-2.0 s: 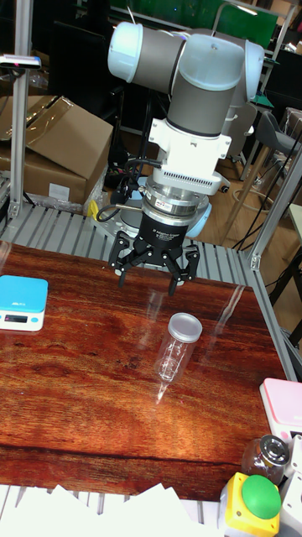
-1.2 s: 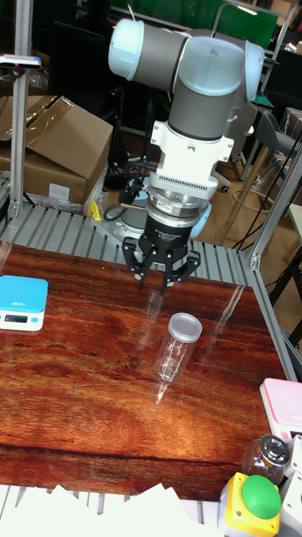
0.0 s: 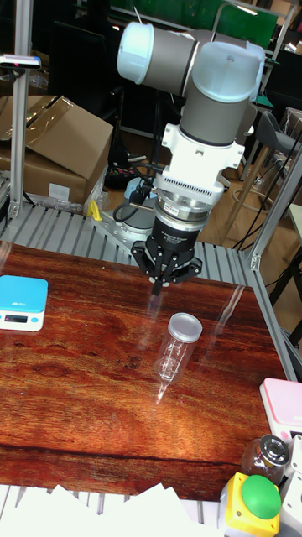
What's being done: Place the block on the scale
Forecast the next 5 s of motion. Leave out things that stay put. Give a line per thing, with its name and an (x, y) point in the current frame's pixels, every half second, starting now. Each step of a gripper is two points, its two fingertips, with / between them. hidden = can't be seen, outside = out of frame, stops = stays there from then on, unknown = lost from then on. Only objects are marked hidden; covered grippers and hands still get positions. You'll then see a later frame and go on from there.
black two-finger gripper: (154, 294)/(157, 295) (151, 296)/(155, 297) (152, 298)/(156, 299) (150, 298)/(154, 299) (147, 299)/(151, 299) (158, 300)/(167, 301) (169, 302)/(186, 302) (177, 305)/(202, 304) (169, 310)/(209, 307) (170, 323)/(209, 317) (168, 330)/(207, 325)

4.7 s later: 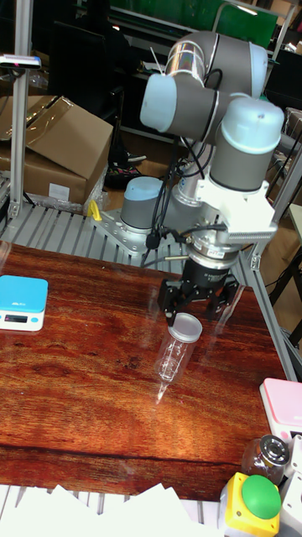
clear plastic jar with lid: (178, 348) (178, 348) (178, 348) (176, 348) (175, 347) (161, 332) (145, 317) (129, 307) (95, 296) (71, 282) (40, 266)
black two-finger gripper: (170, 325)/(209, 319) (168, 333)/(206, 328) (166, 340)/(203, 335) (166, 340)/(201, 336) (165, 338)/(200, 336) (151, 322)/(187, 321) (134, 306)/(172, 306) (117, 294)/(155, 297) (82, 280)/(120, 285) (55, 267)/(95, 271) (21, 251)/(63, 254)

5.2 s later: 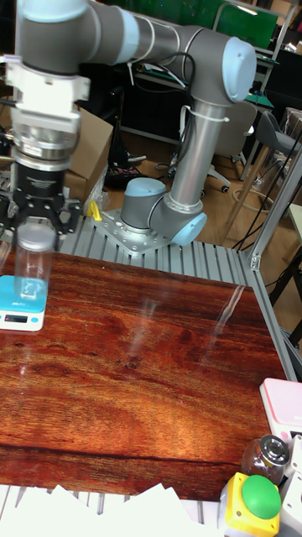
clear plastic jar with lid: (34, 262) (17, 257) (19, 261) (20, 264) (21, 263) (21, 263) (21, 263) (22, 267) (22, 270) (24, 271) (27, 272)
black two-finger gripper: (14, 248)/(57, 251) (0, 242)/(37, 245) (0, 245)/(39, 248) (1, 248)/(40, 251) (1, 249)/(40, 251) (2, 249)/(40, 251) (2, 250)/(41, 251) (2, 253)/(41, 255) (3, 256)/(41, 259) (5, 258)/(43, 260) (7, 259)/(46, 261)

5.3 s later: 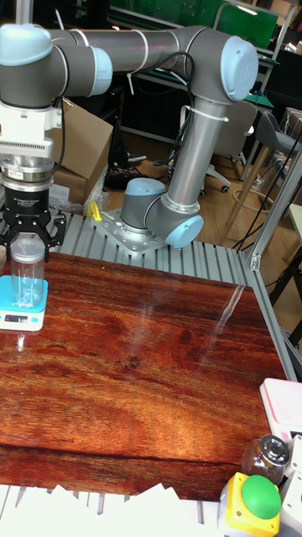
black two-finger gripper: (8, 260)/(47, 262) (5, 258)/(43, 260) (5, 258)/(43, 260) (5, 258)/(43, 260) (5, 258)/(43, 260) (4, 258)/(43, 260) (4, 259)/(43, 260) (5, 258)/(45, 258) (5, 257)/(47, 257) (6, 256)/(50, 256) (7, 249)/(45, 249)

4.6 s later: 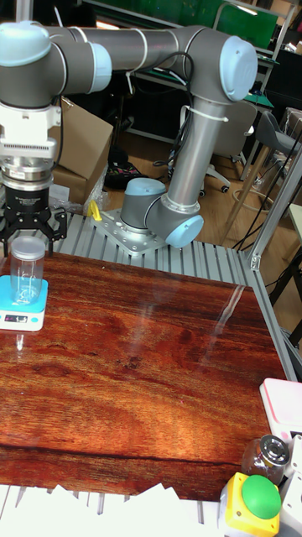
black two-finger gripper: (6, 256)/(50, 256) (8, 247)/(44, 248) (9, 238)/(38, 240) (10, 235)/(31, 236) (12, 235)/(23, 236) (14, 235)/(17, 236) (50, 230)/(54, 231) (82, 237)/(86, 237) (115, 243)/(119, 244) (141, 248)/(144, 249) (138, 256)/(142, 257)

